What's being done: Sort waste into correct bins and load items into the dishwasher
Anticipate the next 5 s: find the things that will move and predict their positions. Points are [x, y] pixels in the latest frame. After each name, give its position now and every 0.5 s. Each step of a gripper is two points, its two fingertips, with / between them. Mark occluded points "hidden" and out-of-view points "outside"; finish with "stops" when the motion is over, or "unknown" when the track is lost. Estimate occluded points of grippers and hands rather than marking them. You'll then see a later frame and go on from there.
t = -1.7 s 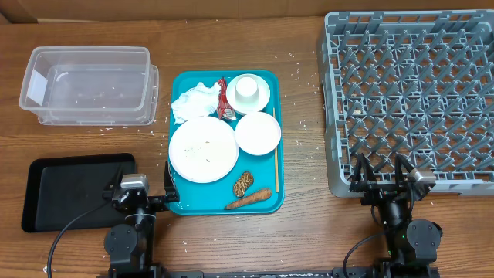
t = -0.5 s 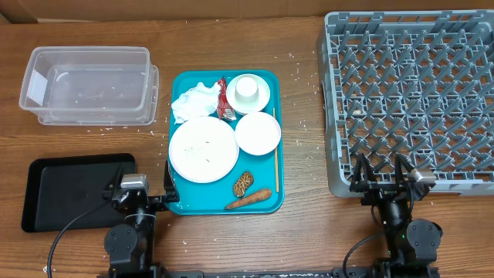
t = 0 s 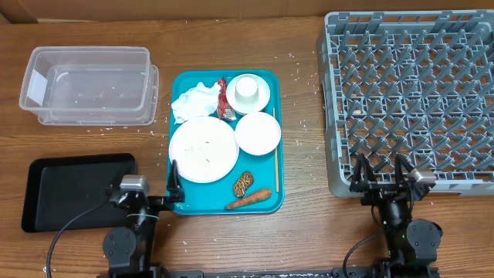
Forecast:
crumpled white napkin: [194, 101] [194, 101] [194, 101] [194, 101] [194, 101] [198, 98] [201, 95] [192, 82] [146, 84] [91, 91] [69, 93]
robot's left gripper: [134, 160]/[175, 161] [142, 147]/[182, 163] [167, 86]/[198, 90] [178, 88]/[215, 83] [176, 110]/[210, 105] [183, 105]/[204, 95] [196, 101]/[196, 101] [187, 86]/[187, 86] [130, 56]/[131, 56] [67, 78]/[97, 49] [161, 78]/[198, 67]

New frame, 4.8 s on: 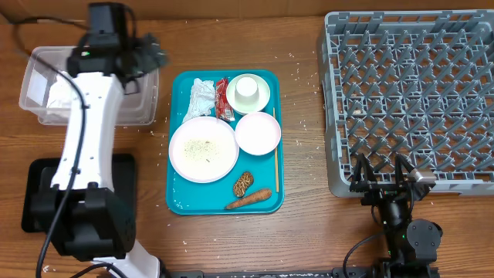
crumpled white napkin: [200, 100] [200, 100] [200, 100] [200, 100] [183, 62] hidden [97, 94] [105, 93] stops
red snack wrapper: [224, 100] [224, 100] [224, 100] [224, 100] [224, 100] [224, 100] [224, 100] [224, 100] [224, 100] [222, 101] [187, 84]
robot's left gripper: [126, 73]/[162, 54] [169, 89]/[203, 81] [178, 101]/[204, 99] [185, 102]/[203, 101] [187, 83]/[187, 83] [89, 21]/[91, 21] [86, 77]/[120, 58] [182, 91]/[213, 83] [203, 105]/[228, 101] [215, 114]/[217, 113] [165, 52]/[165, 52]

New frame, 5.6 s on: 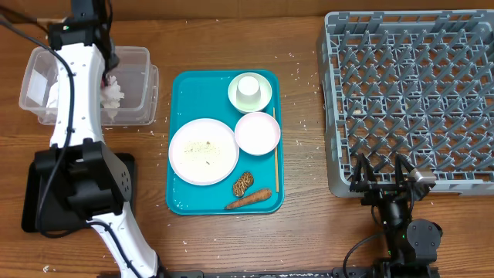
robot's left gripper: [79, 81]/[96, 69] [112, 64]/[132, 52] [160, 59]/[202, 47] [179, 82]/[212, 78] [198, 133]/[226, 130] [217, 159]/[246, 161] [218, 158]/[245, 161] [218, 163]/[241, 166] [218, 166]/[239, 170] [223, 167]/[234, 169] [226, 169]/[229, 169]

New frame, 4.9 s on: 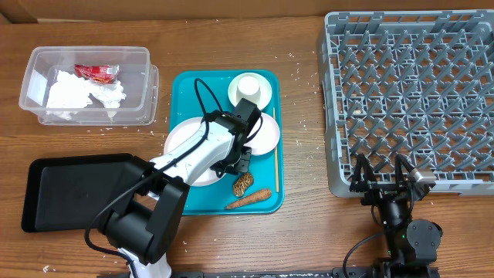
large white plate: [198, 151] [193, 159] [190, 157] [184, 152] [167, 143] [138, 135] [116, 145] [94, 155] [79, 162] stops
white rice grains: [197, 154] [192, 165] [189, 161] [182, 156] [165, 147] [138, 140] [118, 156] [98, 171] [85, 182] [83, 190] [86, 200]
robot's left gripper: [227, 168]/[230, 168] [227, 166]/[228, 166] [224, 162]/[224, 162] [218, 153]/[218, 153] [204, 148]/[204, 148] [169, 128]/[170, 128] [111, 132]/[111, 132] [100, 127]/[100, 126] [92, 131]/[92, 131] [85, 130]/[85, 129] [77, 136]/[77, 136]

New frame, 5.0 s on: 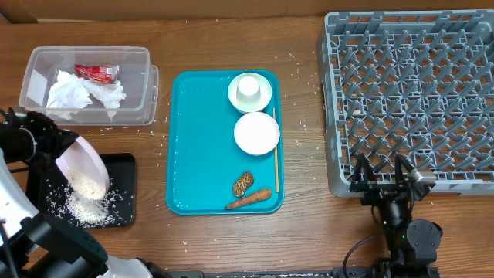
large white plate: [80, 165] [73, 161] [71, 159] [74, 158] [76, 157] [78, 163] [90, 164] [127, 161] [164, 157] [181, 149] [183, 145]
robot's left gripper: [77, 136]/[77, 136] [56, 139]/[56, 138] [62, 132]/[62, 132] [62, 131]/[62, 131] [60, 134]/[60, 134] [63, 139]/[63, 139] [80, 140]/[80, 140] [158, 130]/[158, 130] [197, 137]/[197, 137] [216, 133]/[216, 133] [215, 130]/[215, 130]

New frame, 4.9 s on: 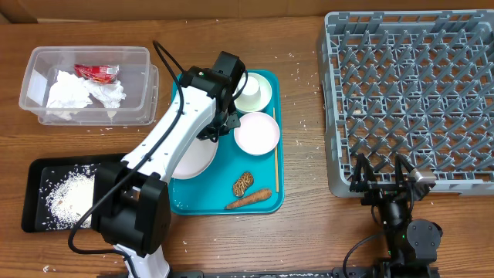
robot's left gripper: [216, 131]/[216, 131] [217, 128]/[217, 128] [215, 134]/[223, 133] [206, 116]/[225, 113] [141, 84]/[182, 69] [90, 100]/[127, 75] [55, 109]/[83, 75] [51, 111]/[78, 76] stops
robot's right gripper: [360, 155]/[396, 155] [360, 155]/[396, 155] [360, 155]/[396, 155] [360, 155]/[397, 155] [360, 155]/[396, 155] [360, 155]/[396, 155] [363, 153]/[400, 154] [392, 166]/[432, 149] [412, 164]/[467, 134] [320, 78]/[338, 48] [243, 119]/[250, 87]

